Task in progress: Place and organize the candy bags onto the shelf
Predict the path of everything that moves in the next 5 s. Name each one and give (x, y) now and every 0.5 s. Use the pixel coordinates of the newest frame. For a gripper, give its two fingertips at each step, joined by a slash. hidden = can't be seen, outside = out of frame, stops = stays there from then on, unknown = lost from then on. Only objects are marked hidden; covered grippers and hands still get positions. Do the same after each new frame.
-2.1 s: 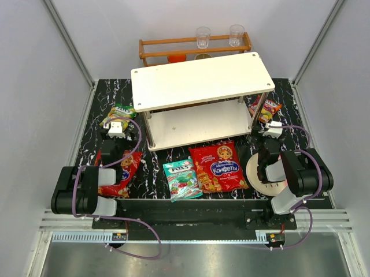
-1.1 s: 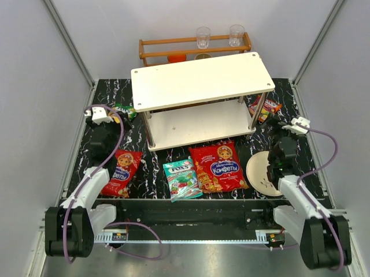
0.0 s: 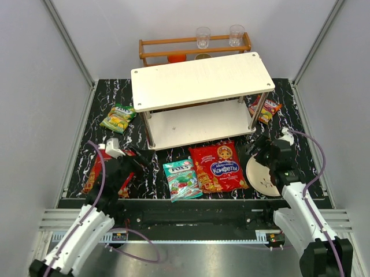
teal Fox's candy bag: (182, 180) (182, 180) (182, 180) (182, 180) (182, 180) (182, 180) (182, 180) (182, 180) (181, 173) (181, 165) (188, 159)
robot's left gripper: (141, 155)/(153, 150) (169, 170)/(186, 168) (185, 164)/(202, 162) (191, 168)/(208, 166) (193, 170)/(210, 169) (183, 171)/(200, 168) (158, 187)/(174, 182) (171, 186)/(179, 182) (174, 183)/(174, 183) (174, 167)/(174, 167) (182, 163)/(182, 163)
robot's right gripper: (247, 146)/(261, 155) (240, 153)/(250, 159) (233, 160)/(244, 167) (230, 163)/(241, 169) (230, 163)/(240, 169) (236, 154)/(247, 160) (238, 153)/(249, 159) (238, 153)/(249, 159) (230, 153)/(240, 156) (211, 158)/(219, 158) (204, 157)/(211, 157)

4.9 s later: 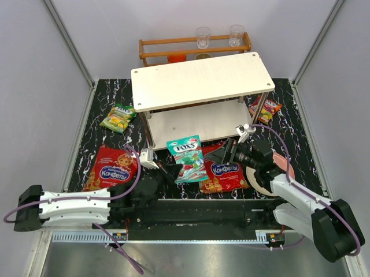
teal Fox's candy bag: (187, 159) (190, 159) (191, 148) (177, 130) (172, 126) stops
robot's left gripper: (181, 164)/(181, 164) (182, 163)/(186, 163) (161, 171)/(175, 167) (150, 176)/(164, 170) (140, 177)/(156, 170) (138, 176)/(154, 169) (133, 170)/(148, 162) (114, 154)/(128, 142) (107, 143)/(116, 130) (108, 130)/(114, 119) (112, 131)/(117, 122)
robot's right gripper: (205, 156)/(212, 157) (200, 160)/(201, 160) (201, 150)/(201, 150) (185, 130)/(185, 130) (179, 124)/(179, 124) (179, 126)/(183, 127) (188, 125)/(196, 125) (198, 136)/(206, 137) (206, 138)/(215, 138) stops

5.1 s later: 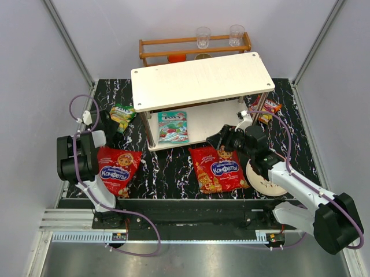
green and yellow Fox's candy bag: (120, 118) (120, 118) (120, 134) (130, 160) (140, 165) (153, 168) (174, 179) (178, 180) (178, 181) (177, 181) (189, 177)
robot's left gripper: (113, 129)/(116, 124) (115, 124)/(115, 124) (106, 127)/(106, 127) (123, 159)/(123, 159) (132, 167)/(132, 167) (144, 168)/(144, 168) (162, 184)/(162, 184) (167, 185)/(172, 183) (163, 186)/(175, 181) (158, 185)/(170, 180) (154, 184)/(167, 180)
robot's right gripper: (208, 139)/(217, 139) (209, 139)/(219, 139) (213, 140)/(224, 141) (218, 144)/(229, 145) (219, 148)/(229, 149) (219, 156)/(230, 157) (217, 159)/(227, 161) (197, 186)/(208, 184) (186, 192)/(197, 193) (179, 189)/(185, 192) (185, 181)/(185, 181)

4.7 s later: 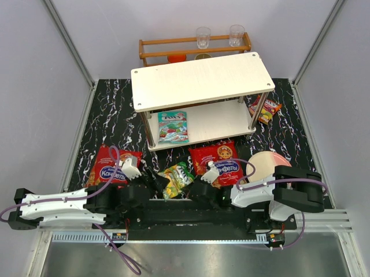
green and yellow Fox's candy bag: (177, 179) (198, 176) (213, 170) (217, 166) (217, 166) (219, 163) (220, 162) (217, 154) (209, 138) (207, 129) (209, 128)
robot's right gripper: (183, 189)/(183, 189) (199, 179)/(199, 179) (227, 167)/(227, 167) (224, 156)/(239, 158) (222, 172)/(232, 178) (226, 180)/(226, 180) (225, 163)/(225, 163) (219, 147)/(219, 147) (208, 135)/(208, 135) (203, 125)/(203, 125) (210, 133)/(210, 133)

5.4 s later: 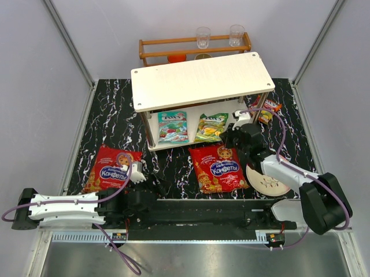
green and yellow Fox's candy bag: (211, 127) (215, 122) (217, 120) (217, 120) (217, 120) (218, 120) (218, 120) (221, 122) (223, 123) stops
robot's right gripper: (221, 135)/(221, 135) (226, 129)/(226, 129) (227, 127)/(238, 127) (213, 128)/(225, 126) (207, 125)/(219, 122) (202, 123)/(214, 119) (207, 124)/(217, 121) (210, 125)/(221, 122) (208, 124)/(220, 121) (208, 134)/(208, 134) (228, 140)/(228, 140)

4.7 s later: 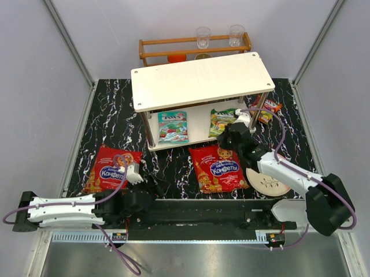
robot's right gripper: (218, 138)/(218, 138) (232, 142)/(232, 142) (240, 140)/(240, 140) (241, 133)/(241, 133) (242, 127)/(242, 127) (225, 127)/(225, 127) (213, 128)/(213, 128) (211, 124)/(211, 124) (215, 123)/(215, 123) (218, 123)/(218, 123) (219, 123)/(219, 123)

